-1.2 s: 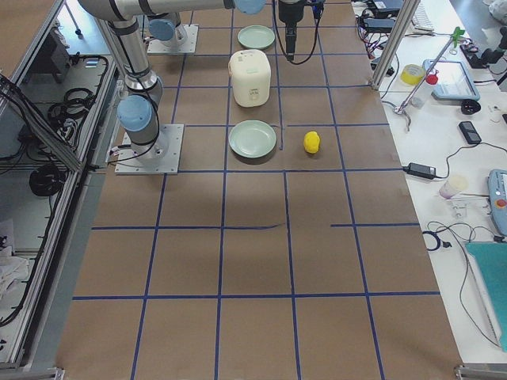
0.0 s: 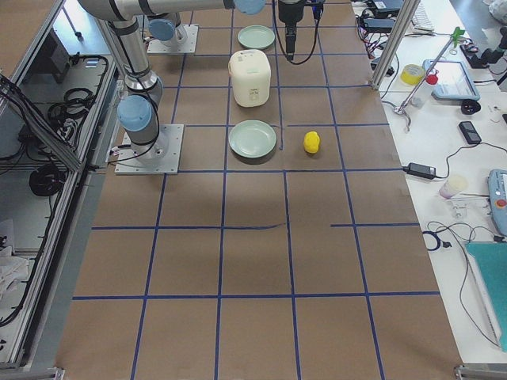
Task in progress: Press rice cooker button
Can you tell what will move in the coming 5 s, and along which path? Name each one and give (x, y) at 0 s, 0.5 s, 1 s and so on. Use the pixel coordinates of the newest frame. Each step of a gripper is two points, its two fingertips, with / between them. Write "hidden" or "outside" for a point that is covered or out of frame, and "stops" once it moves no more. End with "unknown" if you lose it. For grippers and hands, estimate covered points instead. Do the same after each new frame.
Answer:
cream rice cooker lid: (250, 63) (250, 63) (250, 63) (250, 63) (250, 63) (250, 63) (250, 63) (250, 62) (250, 62) (250, 61) (248, 49)
black robot gripper: (291, 60)/(291, 59) (291, 60)/(291, 59) (290, 60)/(290, 58) (284, 58)/(284, 56) (271, 60)/(271, 58) (255, 64)/(255, 63) (254, 68)/(254, 66) (254, 71)/(254, 69) (256, 69)/(256, 68) (259, 67)/(259, 66) (273, 65)/(273, 63)

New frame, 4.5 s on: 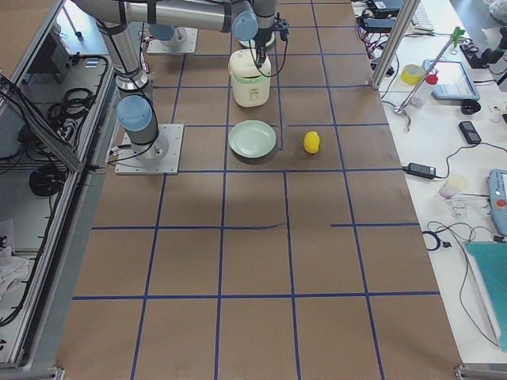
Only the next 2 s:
cream rice cooker lid: (250, 61) (248, 48) (246, 36) stops
black robot gripper: (259, 67)/(259, 66) (274, 65)/(274, 63) (288, 63)/(288, 61) stops

